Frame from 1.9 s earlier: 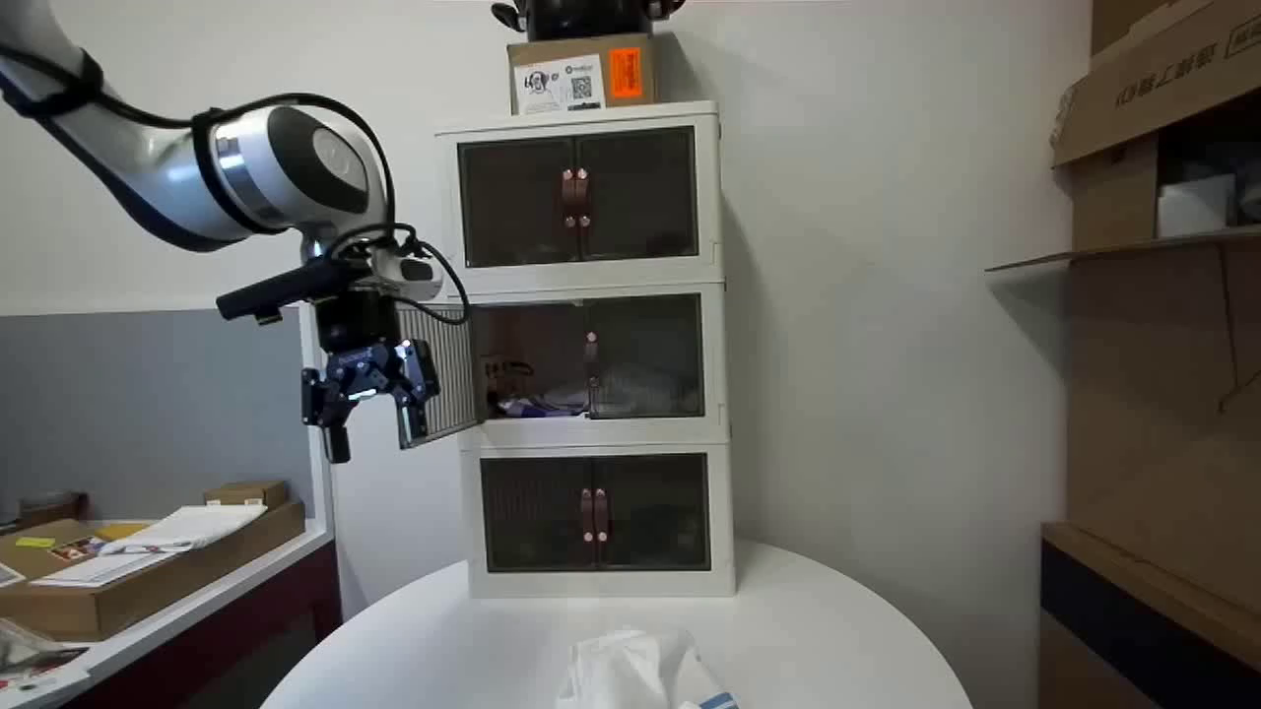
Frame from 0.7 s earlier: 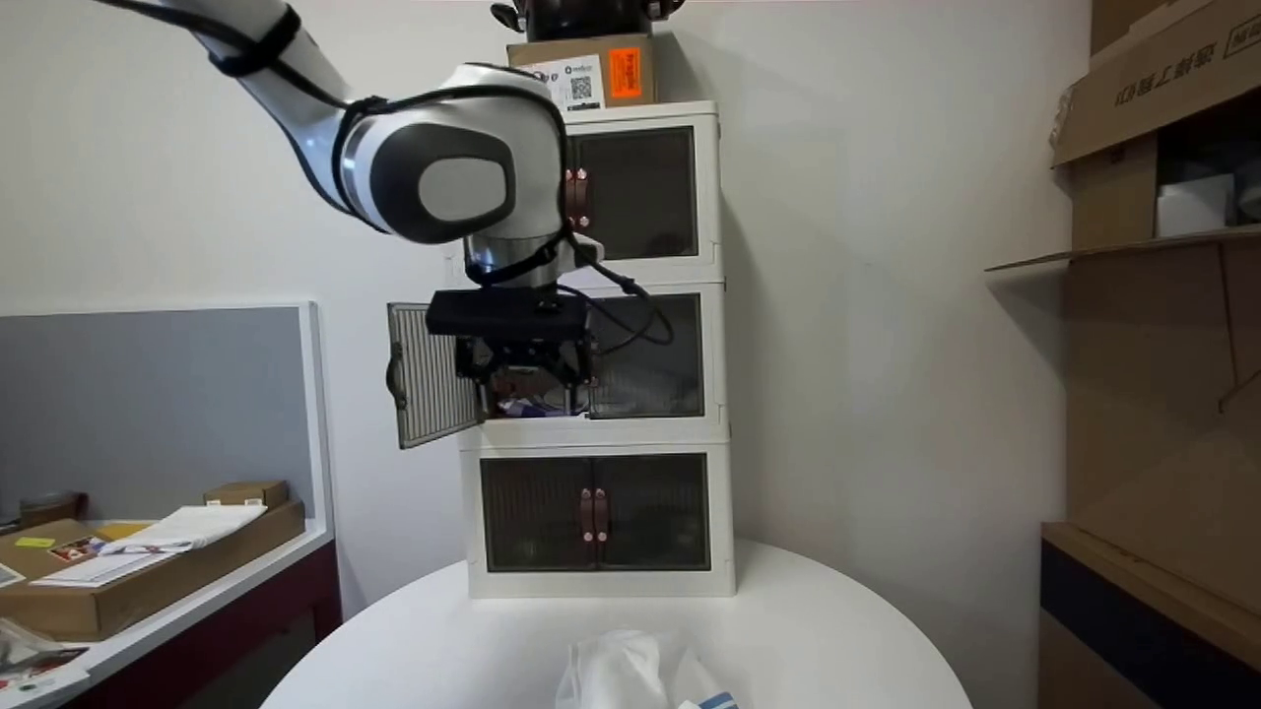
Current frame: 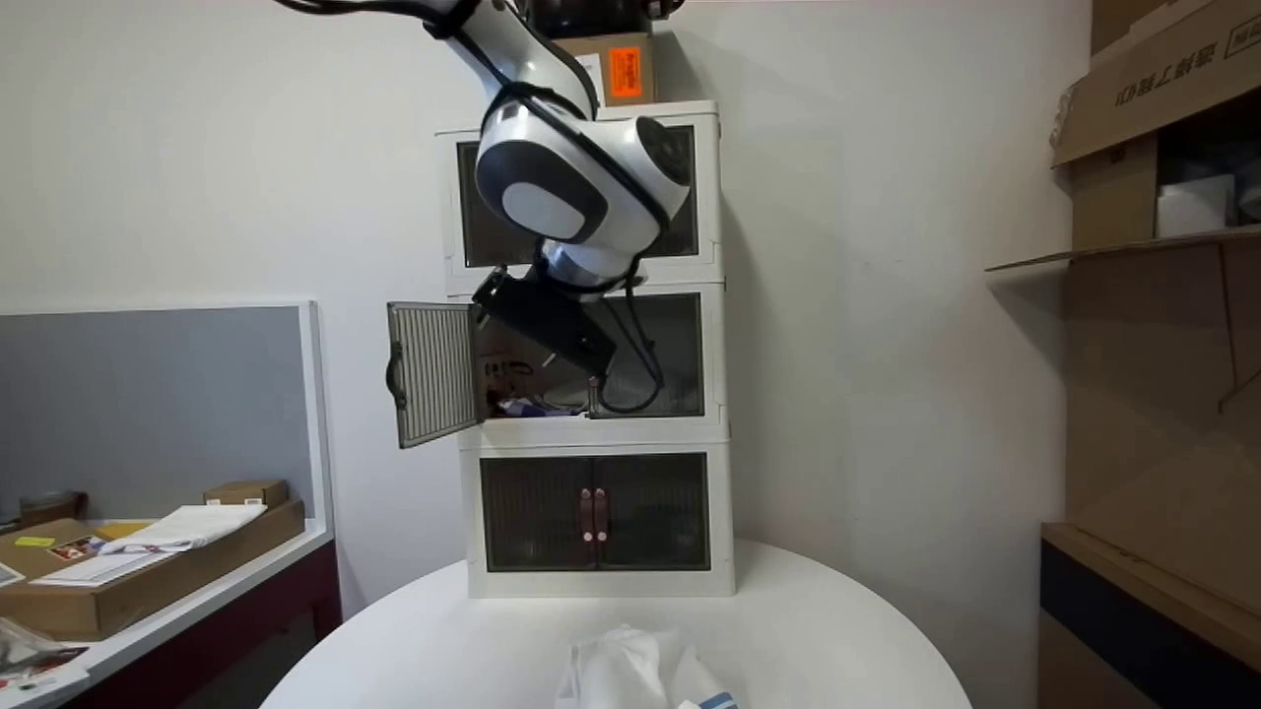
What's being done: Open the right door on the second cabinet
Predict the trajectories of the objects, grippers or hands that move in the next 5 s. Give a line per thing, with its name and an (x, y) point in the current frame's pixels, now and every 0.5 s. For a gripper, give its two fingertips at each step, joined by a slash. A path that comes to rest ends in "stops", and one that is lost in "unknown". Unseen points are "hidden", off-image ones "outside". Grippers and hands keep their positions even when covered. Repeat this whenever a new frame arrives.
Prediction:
gripper: (543, 364)/(485, 332) (539, 370)/(482, 338) (592, 379)/(535, 349) (602, 381)/(553, 348) (612, 382)/(564, 354) (614, 380)/(566, 356) (599, 372)/(552, 348) (577, 359)/(531, 339) (584, 364)/(538, 348) (602, 360)/(556, 347) (588, 366)/(555, 357)

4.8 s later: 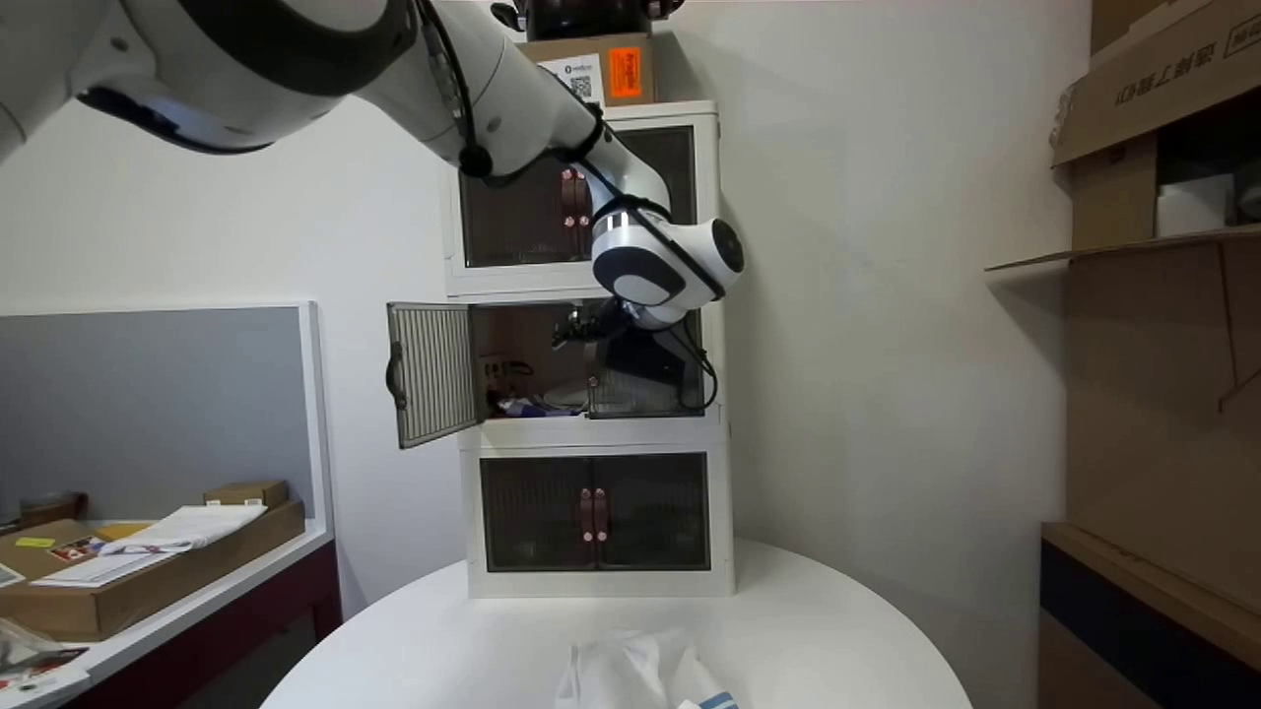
gripper: (597, 363)/(554, 351) (586, 367)/(567, 361) (581, 367)/(578, 366) (584, 369)/(580, 368) (602, 368)/(586, 359) (611, 350)/(568, 325) (627, 337)/(579, 305) (618, 321)/(574, 285) (604, 280)/(563, 244) (633, 281)/(585, 258) (649, 314)/(599, 297)

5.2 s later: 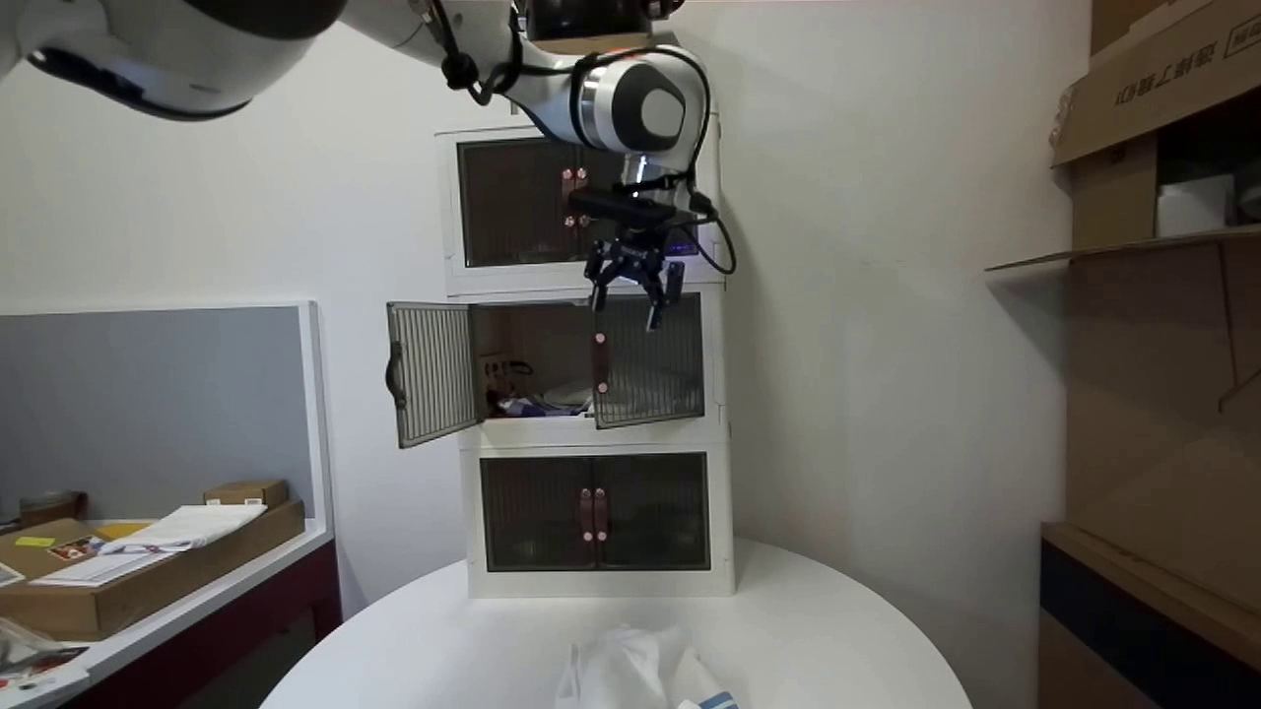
gripper: (650, 334)/(601, 317) (616, 349)/(570, 327) (564, 318)/(518, 289) (593, 317)/(542, 302) (624, 326)/(573, 319) (635, 332)/(586, 324) (642, 332)/(594, 327) (668, 292)/(617, 294) (721, 266)/(665, 265) (655, 285)/(611, 261) (626, 349)/(585, 322)

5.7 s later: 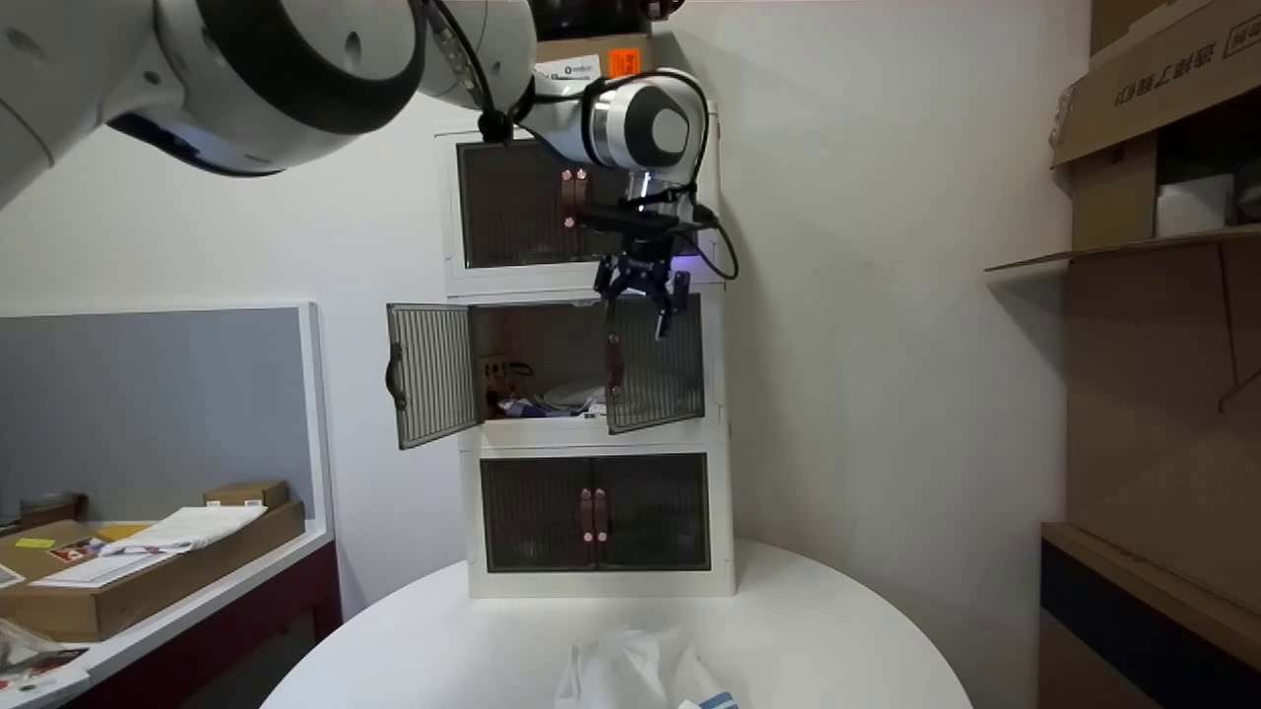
dark translucent ribbed cabinet door with brown handle: (654, 360) (672, 363) (700, 364) (718, 362) stops
gripper: (658, 343)/(610, 329) (704, 299)/(651, 295) (760, 299)/(701, 296) (817, 316)/(748, 310) (737, 258)/(678, 244) (626, 185)/(570, 168) (600, 274)/(545, 256) (581, 356)/(520, 343) (615, 439)/(550, 445) (604, 437)/(545, 453) (558, 392)/(503, 407)

